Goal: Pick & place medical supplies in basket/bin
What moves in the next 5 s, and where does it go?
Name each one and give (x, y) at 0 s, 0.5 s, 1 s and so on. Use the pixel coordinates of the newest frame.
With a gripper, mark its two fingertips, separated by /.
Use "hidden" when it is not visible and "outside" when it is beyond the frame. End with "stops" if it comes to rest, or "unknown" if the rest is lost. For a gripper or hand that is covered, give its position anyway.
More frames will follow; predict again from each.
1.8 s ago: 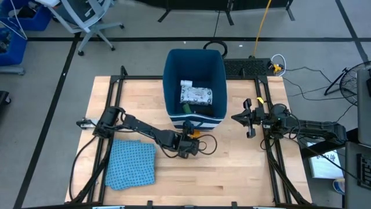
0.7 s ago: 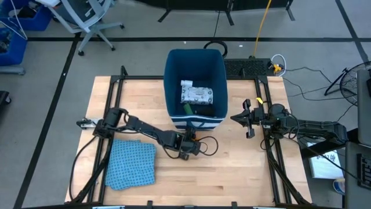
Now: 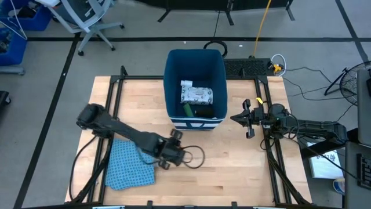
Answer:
orange pill bottle: hidden hidden hidden (145, 104) (155, 85) (204, 72) (209, 85) (207, 98) (206, 102) hidden hidden
robot's left gripper: (181, 145)/(179, 150) (159, 133)/(157, 140) (142, 109)/(143, 116) (144, 107)/(145, 112) (156, 83)/(158, 88) (203, 69)/(205, 74) (208, 82)/(210, 87) (207, 97)/(208, 102) (203, 103)/(204, 107) (205, 112)/(207, 115) (206, 109)/(208, 114)

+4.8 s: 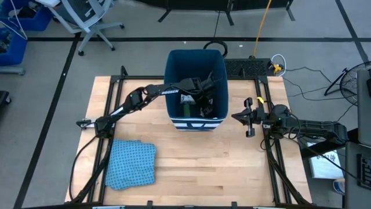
robot's left gripper: (205, 111)/(207, 115) (207, 98)/(210, 108) (191, 91)/(190, 97) (168, 110)/(168, 110) (149, 112)/(149, 112) (150, 116)/(150, 116) (151, 119)/(151, 119) stops

